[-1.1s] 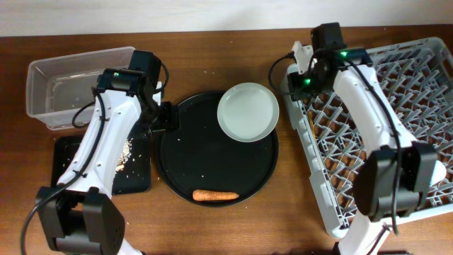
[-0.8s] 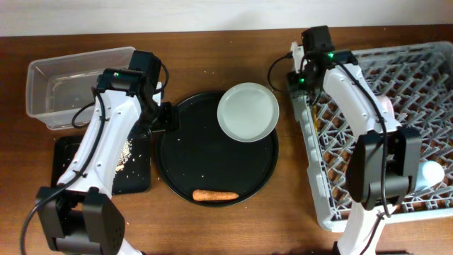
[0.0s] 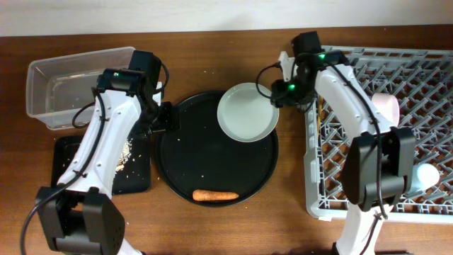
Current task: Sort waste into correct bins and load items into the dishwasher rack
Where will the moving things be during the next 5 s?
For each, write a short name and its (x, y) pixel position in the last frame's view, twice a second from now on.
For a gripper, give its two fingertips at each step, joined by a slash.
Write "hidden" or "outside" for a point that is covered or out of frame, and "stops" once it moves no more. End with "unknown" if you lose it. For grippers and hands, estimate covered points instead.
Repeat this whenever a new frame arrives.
pale grey plate: (248, 112) (252, 109) (293, 103) (349, 98) stops
orange carrot: (215, 196) (215, 196) (215, 196) (215, 196) (215, 196) (215, 195) (216, 190) (215, 174) (179, 160) (83, 181) (82, 186)
robot's left gripper: (147, 135)/(177, 130) (147, 135)/(177, 130) (147, 135)/(177, 130) (146, 135)/(177, 130) (147, 136)/(181, 130) (211, 207)/(236, 182) (205, 200)/(225, 174) (215, 185)/(223, 174) (177, 153)/(181, 149) (82, 188)/(84, 183) (69, 182)/(80, 163)
robot's right gripper: (273, 102)/(289, 101) (275, 108)/(275, 108) (374, 56)/(374, 56) (375, 94)/(376, 94) (322, 104)/(343, 104) (307, 110)/(328, 108) (307, 112)/(329, 110) (307, 112)/(329, 111) (307, 112)/(328, 111) (307, 112)/(328, 111) (305, 105)/(328, 103)

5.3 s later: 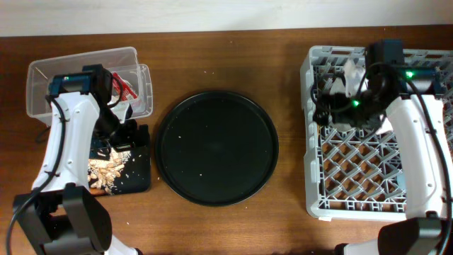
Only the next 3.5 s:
robot's left gripper: (113, 160)/(149, 153) (104, 170)/(145, 165) (105, 170)/(145, 166) (105, 170)/(145, 166) (113, 168)/(153, 168) (118, 160)/(157, 162) stops
robot's right gripper: (313, 118)/(348, 122) (321, 151)/(359, 149) (316, 150)/(355, 144) (315, 157)/(352, 153) stops

